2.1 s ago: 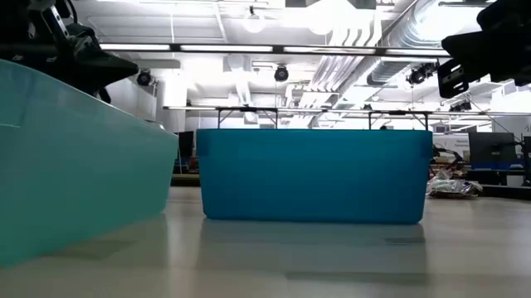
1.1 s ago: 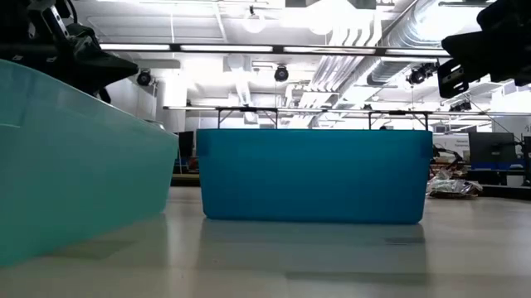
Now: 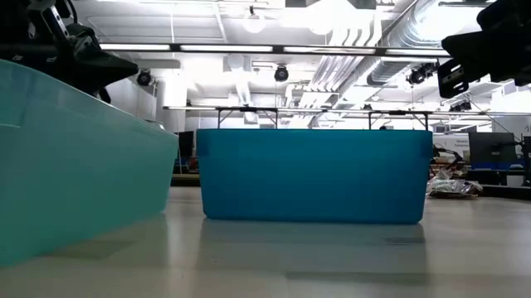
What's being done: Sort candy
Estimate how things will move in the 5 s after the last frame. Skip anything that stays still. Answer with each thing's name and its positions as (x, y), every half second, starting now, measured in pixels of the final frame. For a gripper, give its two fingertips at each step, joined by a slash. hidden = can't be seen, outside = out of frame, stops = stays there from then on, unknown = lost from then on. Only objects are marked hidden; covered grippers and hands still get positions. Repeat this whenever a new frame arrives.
small dark wrapped candy: (440, 187) (440, 187) (440, 187) (440, 187) (440, 187) (440, 187) (440, 187) (440, 187) (440, 187) (439, 184) (419, 158)
robot's right gripper: (443, 48)/(443, 48) (443, 48)/(443, 48) (443, 48)/(443, 48) (442, 48)/(442, 48) outside outside (392, 82)/(393, 82) (423, 135)/(443, 137) (434, 170)/(455, 172) (437, 185)/(456, 187) (416, 153)/(417, 153)

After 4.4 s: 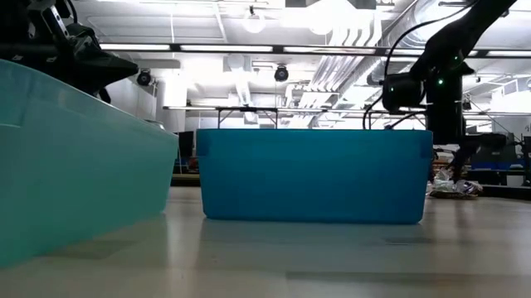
small dark wrapped candy: (440, 187) (436, 172) (351, 102) hidden hidden hidden hidden hidden hidden hidden hidden
robot's left gripper: (138, 71)/(138, 71) (138, 71)/(138, 71) (138, 71)/(138, 71) (138, 71)/(138, 71) (140, 30)/(140, 30) (168, 54)/(173, 47) (127, 132)/(141, 131) (111, 164)/(126, 162) (113, 181)/(126, 178) (129, 170)/(130, 170) (164, 90)/(164, 90)
robot's right gripper: (435, 183)/(455, 185) (430, 171)/(431, 171) (353, 101)/(353, 101) (341, 133)/(348, 137) (317, 101)/(330, 112) (307, 76)/(319, 88) (314, 85)/(327, 96) (314, 85)/(327, 96) (314, 85)/(327, 96) (314, 85)/(327, 96) (308, 77)/(320, 89)

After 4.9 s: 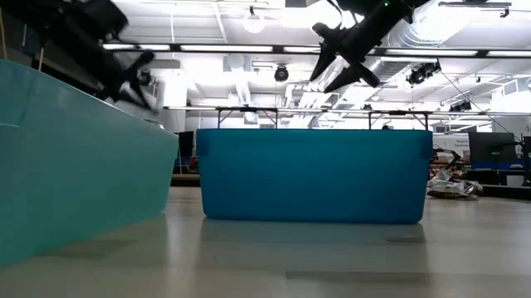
light blue wrapped candy: (154, 111) (210, 61) (274, 72) (314, 109) hidden hidden hidden hidden hidden hidden hidden
robot's left gripper: (154, 108)/(154, 108) (211, 53)/(211, 53) (278, 70)/(278, 70) (314, 111)/(315, 111) (298, 110)/(307, 101) (242, 53)/(248, 38) (207, 37)/(209, 18) (206, 31)/(208, 13) (206, 34)/(208, 15) stops
robot's right gripper: (311, 81)/(323, 92) (284, 21)/(287, 41) outside outside outside outside (298, 29)/(304, 47) (364, 104)/(379, 110) (389, 139)/(407, 141) (412, 176)/(434, 178) (420, 189)/(432, 190)

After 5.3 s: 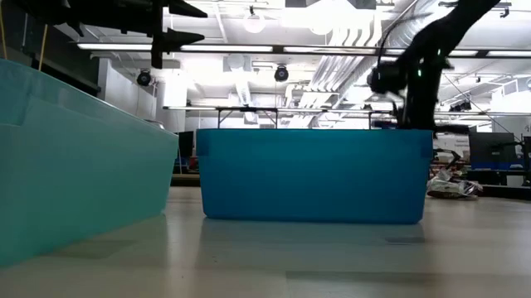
red wrapped candy: hidden (342, 101) (324, 123) hidden hidden hidden hidden hidden hidden hidden hidden
robot's left gripper: (205, 37)/(208, 18) (205, 37)/(208, 18) (205, 37)/(208, 19) (205, 37)/(208, 19) (204, 39)/(208, 20) (150, 114)/(164, 112) (116, 155)/(132, 158) (118, 160)/(130, 162) (124, 160)/(127, 161) (121, 156)/(135, 158) (111, 161)/(126, 165)
robot's right gripper: (408, 163)/(409, 163) (338, 94)/(338, 94) (326, 124)/(326, 124) (324, 123)/(325, 124) (311, 105)/(327, 118) (306, 90)/(321, 103) (307, 92)/(323, 105) stops

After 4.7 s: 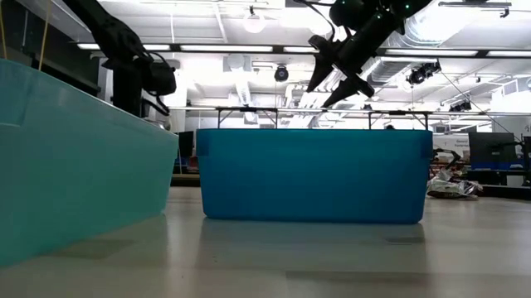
robot's left gripper: (119, 154)/(134, 157) (111, 165)/(126, 170) (133, 148)/(134, 148) (151, 87)/(151, 87) (229, 71)/(229, 71) (314, 98)/(314, 98) (317, 135)/(326, 128) (285, 82)/(292, 68) (219, 41)/(226, 25) (209, 37)/(215, 20) (209, 37)/(215, 20)
robot's right gripper: (308, 93)/(324, 106) (309, 93)/(324, 106) (309, 94)/(324, 106) (299, 81)/(313, 96) (308, 16)/(316, 38) (316, 6)/(325, 28) (317, 6)/(325, 28) (336, 51)/(351, 66) (417, 116)/(443, 118) (438, 173)/(472, 175) (444, 184)/(464, 187)

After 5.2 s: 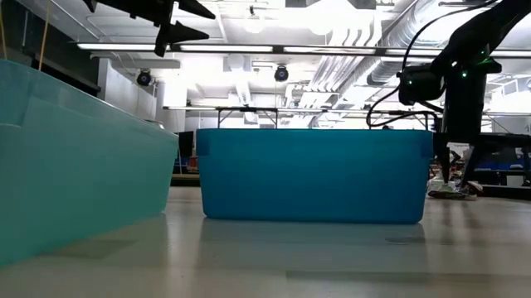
silver-green wrapped candy: (446, 188) (440, 174) (375, 107) hidden hidden hidden hidden hidden hidden hidden hidden
small gray wrapped candy: hidden hidden hidden hidden hidden hidden hidden hidden hidden (224, 83) (299, 94)
robot's left gripper: (209, 37)/(215, 20) (209, 37)/(215, 20) (209, 37)/(215, 20) (209, 36)/(215, 19) (207, 39)/(214, 22) (147, 123)/(159, 123) (132, 167)/(144, 168) (133, 186)/(143, 188) (153, 147)/(154, 147) (224, 85)/(224, 85) (299, 96)/(299, 96)
robot's right gripper: (448, 185)/(460, 186) (439, 168)/(439, 168) (374, 88)/(374, 88) (353, 137)/(353, 137) (333, 117)/(348, 126) (319, 98)/(334, 112) (319, 98)/(334, 112) (319, 98)/(334, 112) (318, 97)/(333, 112) (293, 14)/(295, 38) outside

